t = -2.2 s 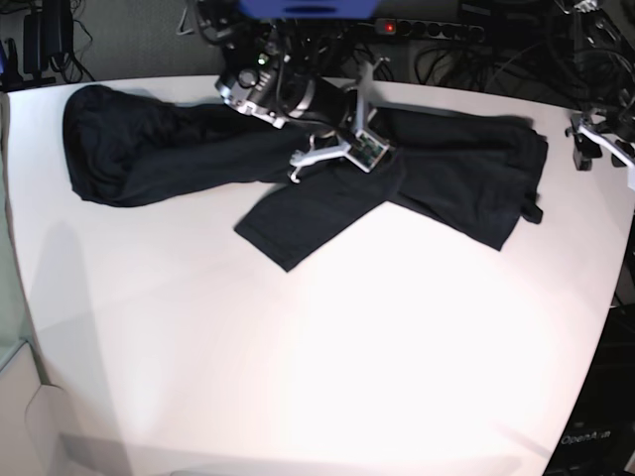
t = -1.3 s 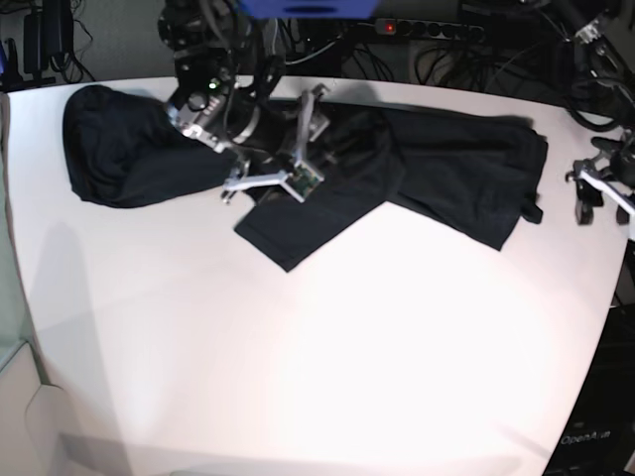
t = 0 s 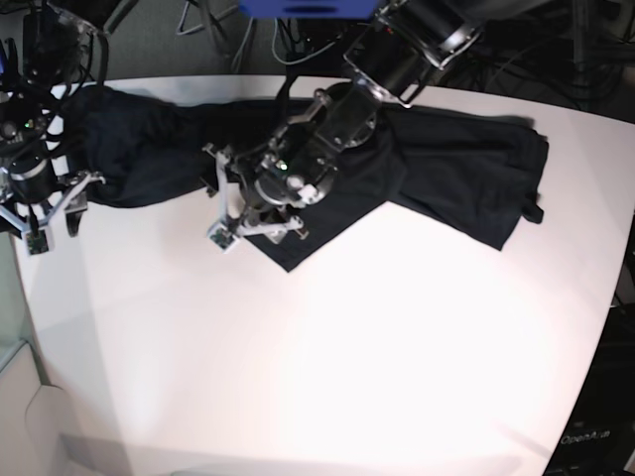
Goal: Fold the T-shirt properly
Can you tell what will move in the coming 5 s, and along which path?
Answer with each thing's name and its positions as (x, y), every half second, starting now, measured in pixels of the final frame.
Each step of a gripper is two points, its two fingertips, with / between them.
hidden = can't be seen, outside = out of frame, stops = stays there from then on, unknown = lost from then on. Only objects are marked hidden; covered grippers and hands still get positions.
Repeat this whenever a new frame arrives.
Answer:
black T-shirt: (307, 167) (307, 169) (307, 168) (307, 167) (309, 163) (311, 157) (310, 153) stops
robot's left gripper: (249, 220)/(219, 192) (257, 226)/(226, 201) (266, 223)/(233, 200) (277, 232)/(277, 232) (324, 255)/(324, 255) (416, 237)/(416, 237) (531, 202)/(531, 202) (555, 174)/(555, 174) (551, 167)/(545, 168) (566, 177)/(529, 185) (579, 161)/(545, 171)
robot's right gripper: (78, 234)/(42, 242) (76, 242)/(41, 249) (76, 240)/(41, 248) (77, 240)/(42, 248) (77, 240)/(42, 248) (84, 239)/(49, 247) (84, 239)/(49, 247) (85, 240)/(49, 247) (91, 240)/(55, 249) (93, 235)/(57, 244) (122, 201)/(87, 208)

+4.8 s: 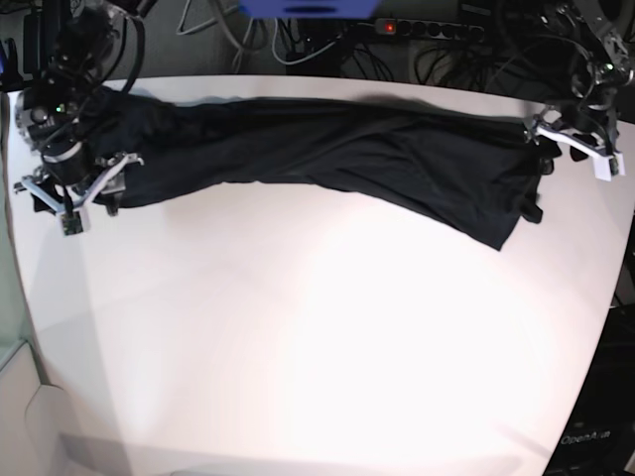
black T-shirt: (310, 152) (310, 152) (310, 152) (310, 152) (310, 152) (310, 150) (308, 150) (305, 151) (283, 153) (248, 156) (231, 156)
robot's left gripper: (570, 161)/(535, 170) (582, 166)/(548, 176) (559, 202)/(524, 209) (541, 194)/(509, 203) (523, 188)/(491, 193) (515, 176)/(510, 177) (478, 178)/(474, 178) (496, 208)/(492, 208) (439, 210)/(434, 210) (331, 200)/(325, 198) (258, 189)/(253, 187)
robot's right gripper: (116, 214)/(81, 221) (134, 185)/(100, 192) (139, 181)/(104, 187) (138, 181)/(104, 188) (138, 184)/(104, 190) (138, 184)/(104, 190) (140, 184)/(106, 190) (140, 184)/(105, 190) (136, 184)/(102, 191) stops

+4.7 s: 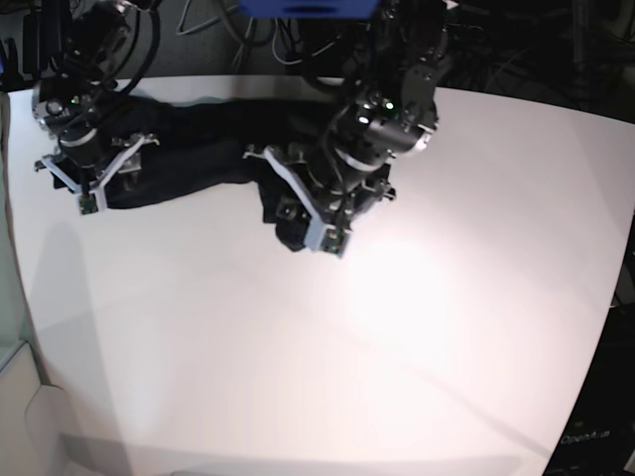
black T-shirt: (234, 157) (229, 155) (224, 154) (219, 153) (217, 153) (217, 153) (216, 153) (214, 153) (213, 153) (224, 157) (242, 166)
robot's left gripper: (289, 210)/(284, 209) (254, 183)/(249, 181) (223, 182)/(219, 179) (213, 178)/(200, 171) (257, 208)/(196, 177) (312, 182)/(312, 182) (322, 187)/(322, 187) (328, 188)/(328, 188) (331, 195)/(331, 195) (346, 202)/(346, 202) (376, 218)/(376, 218)
robot's right gripper: (136, 188)/(102, 195) (136, 188)/(102, 195) (136, 188)/(102, 195) (136, 186)/(102, 193) (133, 186)/(99, 193) (123, 207)/(89, 214) (178, 202)/(164, 206) (263, 199)/(253, 205) (230, 154)/(221, 159) (113, 179)/(103, 183) (88, 187)/(75, 187)

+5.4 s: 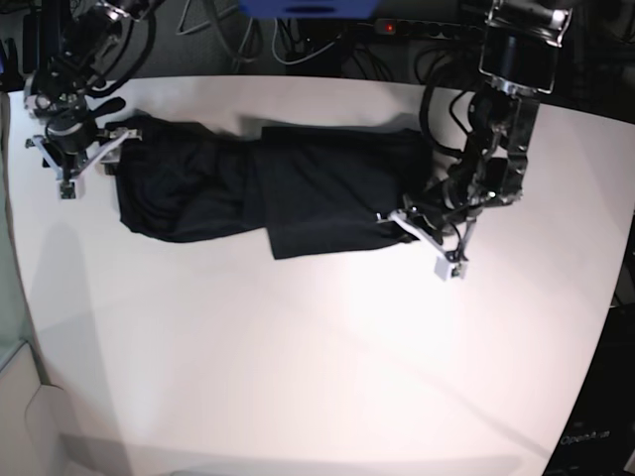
black T-shirt: (275, 186) (275, 186) (275, 186) (280, 187) (292, 187) (303, 188) (319, 190) (343, 194) (379, 193) (392, 193) (390, 190)
robot's left gripper: (399, 232)/(399, 232) (399, 235)/(399, 235) (399, 236)/(399, 236) (385, 285)/(385, 285) (449, 230)/(449, 230) (481, 197)/(481, 197) (543, 185)/(543, 185) (548, 181)/(548, 181) (532, 193)/(532, 193) (498, 167)/(498, 167) (476, 192)/(476, 193)
robot's right gripper: (118, 173)/(89, 175) (126, 198)/(96, 200) (144, 189)/(115, 189) (138, 195)/(136, 195) (159, 213)/(157, 214) (218, 218)/(215, 219) (269, 261)/(267, 263) (362, 240)/(360, 242) (408, 236)/(406, 239) (407, 235)/(405, 237) (436, 220)/(435, 222)

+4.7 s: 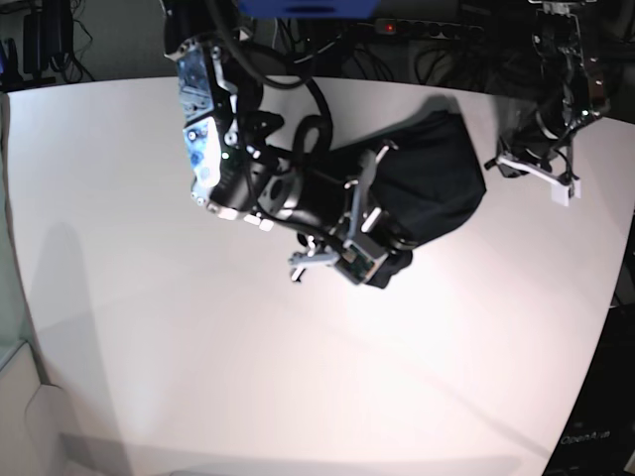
black T-shirt: (392, 193) (388, 187) (386, 182) (388, 181) (393, 180) (377, 178) (372, 177) stops
robot's left gripper: (501, 167)/(501, 167) (454, 199)/(453, 199) (449, 201)/(449, 201) (451, 201)/(450, 201) (461, 198)/(461, 198) (491, 198)/(491, 198) (518, 175)/(518, 175) (505, 179)/(505, 179) (461, 195)/(461, 195) (400, 242)/(400, 242) (454, 212)/(454, 212)
robot's right gripper: (411, 240)/(409, 242) (457, 206)/(455, 209) (457, 186)/(455, 189) (473, 186)/(471, 191) (489, 165)/(474, 197) (509, 170)/(493, 204) (399, 229)/(378, 255) (343, 220)/(322, 242) (258, 211)/(235, 228) (274, 166)/(253, 180) (283, 155)/(261, 169)

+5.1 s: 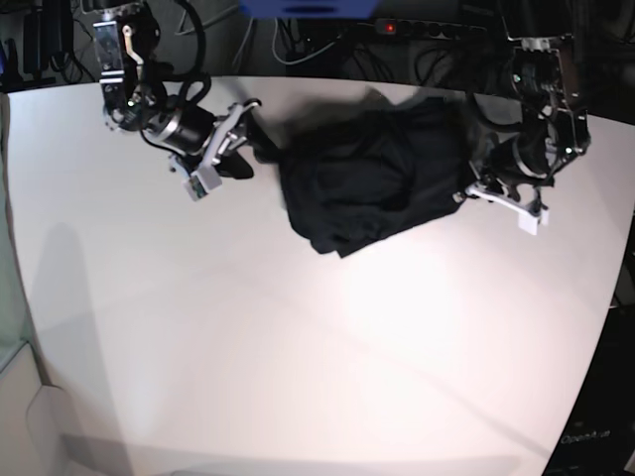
black T-shirt: (371, 175) (369, 170) (370, 169) (370, 169) (340, 182) (296, 209) (296, 209) (306, 210) (312, 211) stops
robot's left gripper: (463, 193)/(463, 193) (454, 174)/(454, 174) (455, 207)/(455, 207) (498, 176)/(498, 177) (432, 159)/(432, 159) (391, 210)/(391, 210) (392, 211)/(392, 211) (412, 211)/(412, 211) stops
robot's right gripper: (278, 159)/(256, 173) (269, 166)/(247, 181) (264, 166)/(243, 181) (264, 168)/(243, 183) (266, 175)/(244, 192) (203, 207)/(178, 221) (250, 207)/(224, 225) (321, 200)/(299, 222) (337, 207)/(315, 225) (337, 207)/(314, 227) (343, 196)/(320, 214)

